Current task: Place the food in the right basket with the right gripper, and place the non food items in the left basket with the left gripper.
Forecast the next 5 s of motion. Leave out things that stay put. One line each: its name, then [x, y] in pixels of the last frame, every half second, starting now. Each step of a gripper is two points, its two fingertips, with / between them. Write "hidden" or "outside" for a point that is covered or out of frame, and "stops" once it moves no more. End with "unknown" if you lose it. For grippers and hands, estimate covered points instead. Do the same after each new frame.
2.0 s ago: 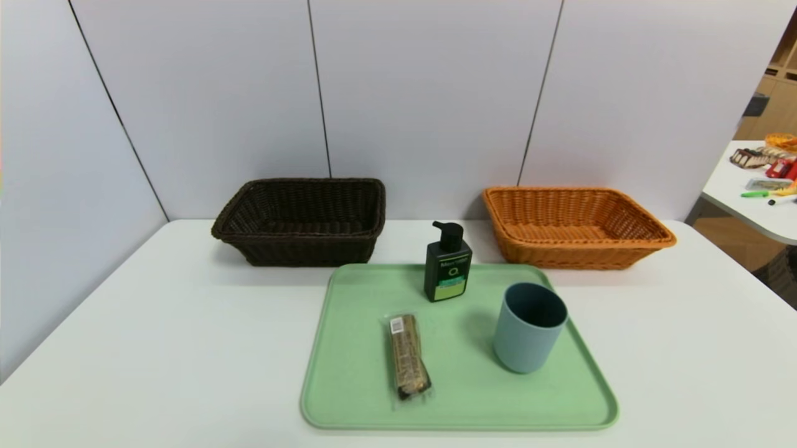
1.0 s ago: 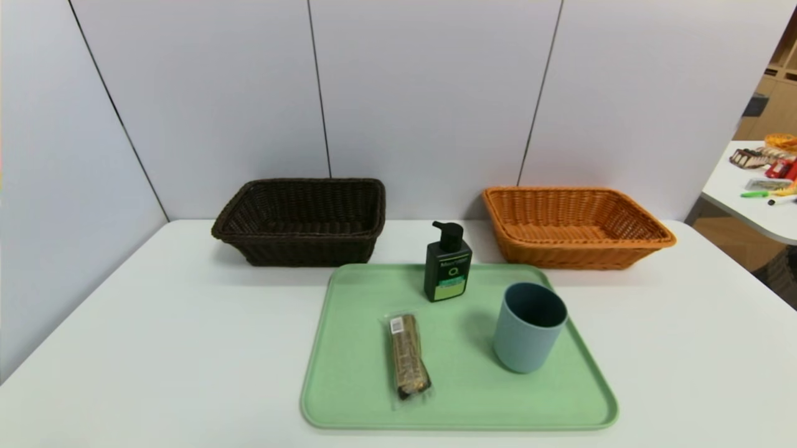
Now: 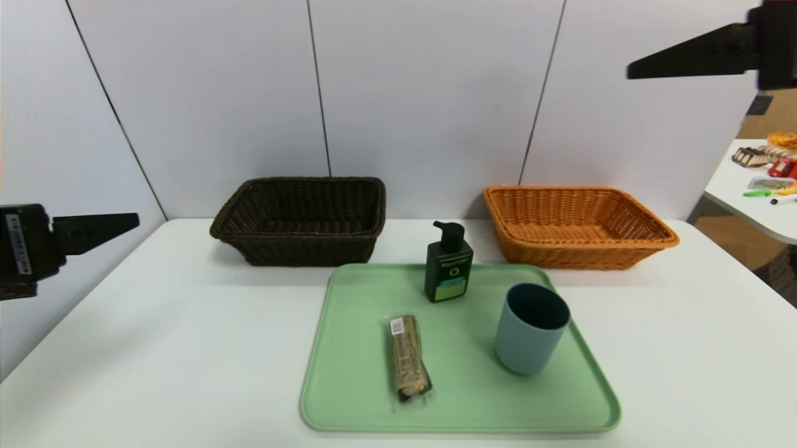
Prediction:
left gripper: [138, 221]/[136, 218] [179, 232]/[176, 228] [183, 238]/[181, 234] [190, 245]/[187, 241] [205, 255]/[202, 251] [213, 260]/[210, 256] stops
right gripper: [628, 72]/[630, 68] [470, 179]/[473, 175] [415, 270]/[421, 265] [397, 321]/[412, 312] [386, 346]/[425, 334] [381, 358]/[431, 346] [382, 359]/[435, 352] [382, 355]/[436, 352] [380, 353]/[434, 351] [388, 355]/[428, 351] [396, 356]/[423, 351]

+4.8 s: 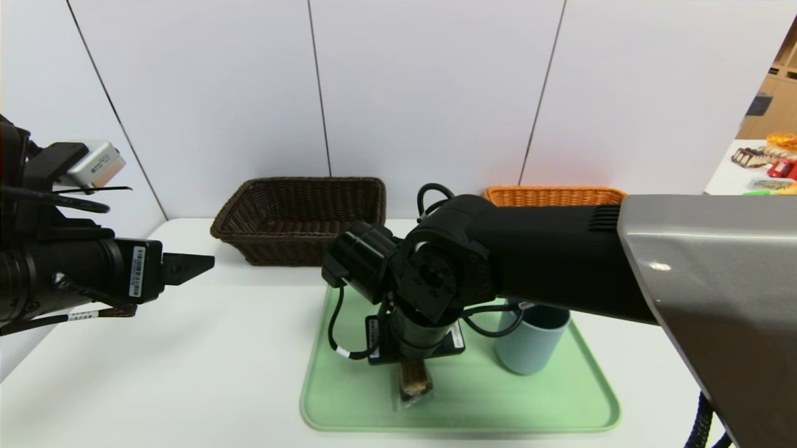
wrapped brown snack bar: [410, 358] [412, 360] [409, 341] [399, 291] [452, 207] [570, 122] [616, 141] [598, 181] [583, 209] [576, 226] [574, 230]
right gripper: [396, 356]/[422, 352] [397, 356]/[424, 350] [393, 336]/[420, 328] [382, 288]/[410, 278] [435, 203]/[458, 194] [552, 115]/[570, 110] [598, 135]/[615, 131] [584, 175]/[601, 172] [569, 197]/[592, 193] [562, 189]/[591, 183] [588, 141]/[613, 137]

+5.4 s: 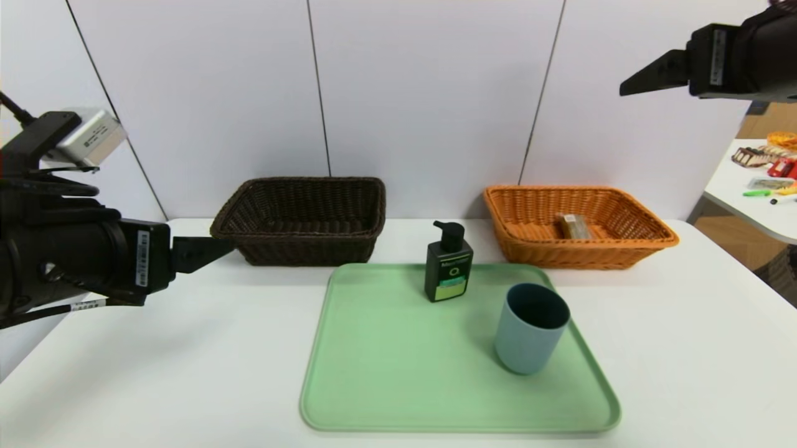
left gripper: [235, 245]/[233, 241] [342, 260]/[339, 254] [460, 271]/[455, 264] [493, 324]/[481, 305] [521, 341]/[498, 309] [542, 352]/[508, 307] [558, 356]/[518, 308] [567, 355]/[525, 308] [570, 357]/[527, 310] [568, 352]/[528, 309] [563, 341]/[528, 304]
right gripper: [620, 90]/[640, 87] [717, 92]/[730, 90] outside outside outside [792, 180]/[796, 178] stops

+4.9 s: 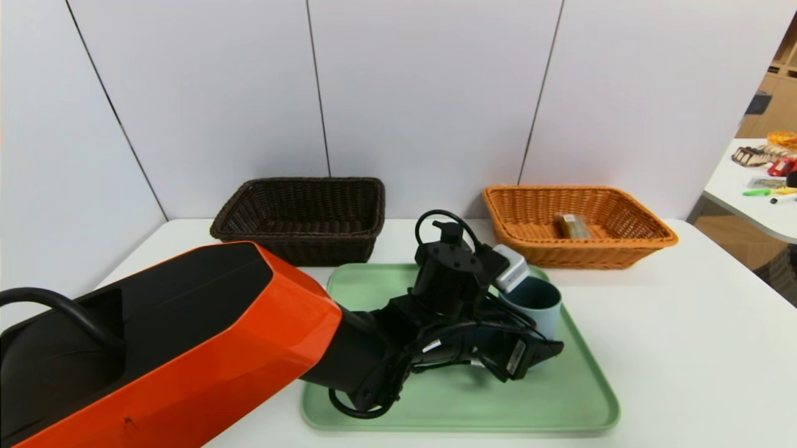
light blue cup: [526, 321] [519, 280] [468, 178] [330, 120] [275, 150] [274, 168] [285, 192] [292, 217] [298, 219] [301, 218] hidden
left gripper: [563, 346]/[528, 309] [565, 301]/[526, 268] [522, 193]/[481, 171] [372, 125]/[325, 122] [308, 154]/[257, 150] [301, 170]/[255, 168] [309, 173]/[258, 172] [313, 172]/[258, 172] [328, 152]/[272, 151] [375, 157]/[327, 152] [410, 194]/[372, 181]
right gripper: [787, 180]/[792, 178] [781, 189]/[786, 187] [767, 206]/[772, 203] [756, 213]/[761, 209] [754, 213]/[759, 209] [746, 214]/[751, 211] stops

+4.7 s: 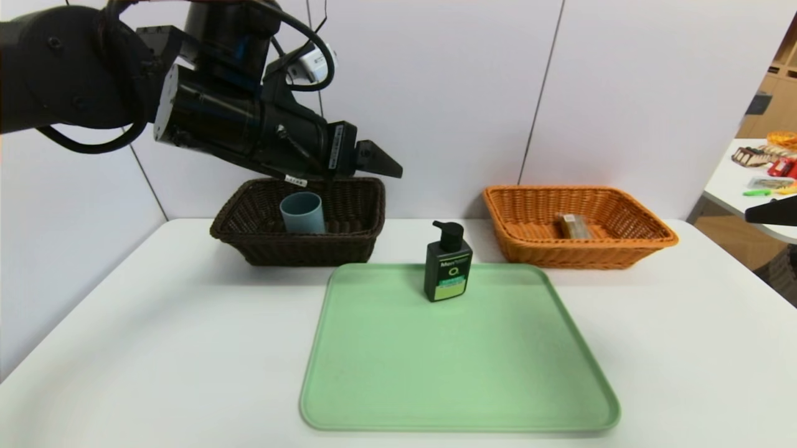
black and green pump bottle: [448, 265] [448, 265] [448, 265] [448, 265] [448, 265] [448, 265] [448, 265] [448, 265] [448, 263] [447, 254] [411, 208]
left gripper: [402, 172]/[361, 163] [417, 214]/[382, 197] [436, 243]/[402, 221] [456, 271]/[421, 245] [458, 281]/[423, 254] [463, 277]/[430, 250] [471, 276]/[438, 250] [479, 276]/[446, 250] [477, 272]/[451, 253] [471, 262]/[450, 249] [436, 217]/[412, 208]
right gripper: [745, 215]/[750, 212] [741, 221]/[746, 217] [739, 221]/[744, 217] [736, 220]/[741, 217] [736, 220]/[741, 217] [744, 221]/[749, 218] [748, 226]/[753, 222] [752, 231]/[757, 227] [752, 233]/[757, 229] [749, 238]/[754, 234] [748, 245]/[753, 241]

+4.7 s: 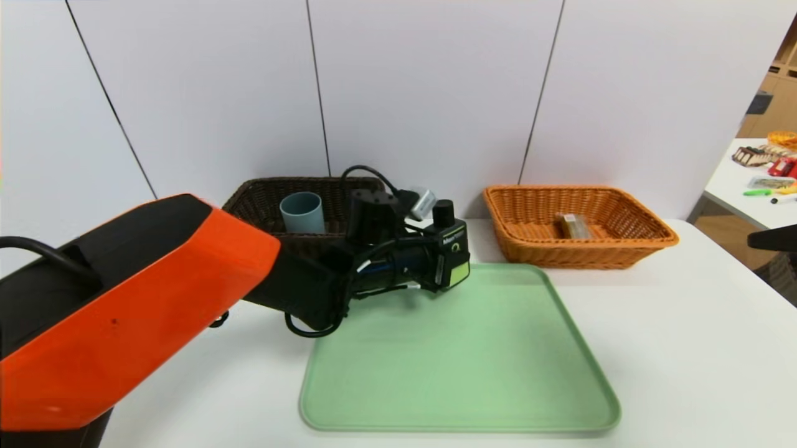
light blue cup: [303, 218] [303, 218] [303, 218] [303, 218] [303, 218] [307, 219] [319, 223] [332, 226] stops
black and green pump bottle: [446, 248] [381, 174] [316, 101] [262, 128] [243, 159] [259, 187] [282, 200] [305, 213] [313, 218] stops
left gripper: [470, 256]/[448, 244] [406, 184]/[380, 177] [342, 111]/[313, 109] [287, 131]/[257, 132] [266, 158]/[236, 161] [271, 178]/[238, 181] [267, 169]/[223, 170] [262, 161]/[208, 160] [187, 177]/[131, 170] outside outside
right gripper: [747, 241]/[752, 238] [748, 248]/[753, 245] [750, 255]/[755, 251] [747, 255]/[752, 251] [745, 255]/[750, 251] [745, 255]/[750, 251] [748, 256]/[753, 253] [750, 258]/[755, 254] [770, 288]/[775, 284] outside outside

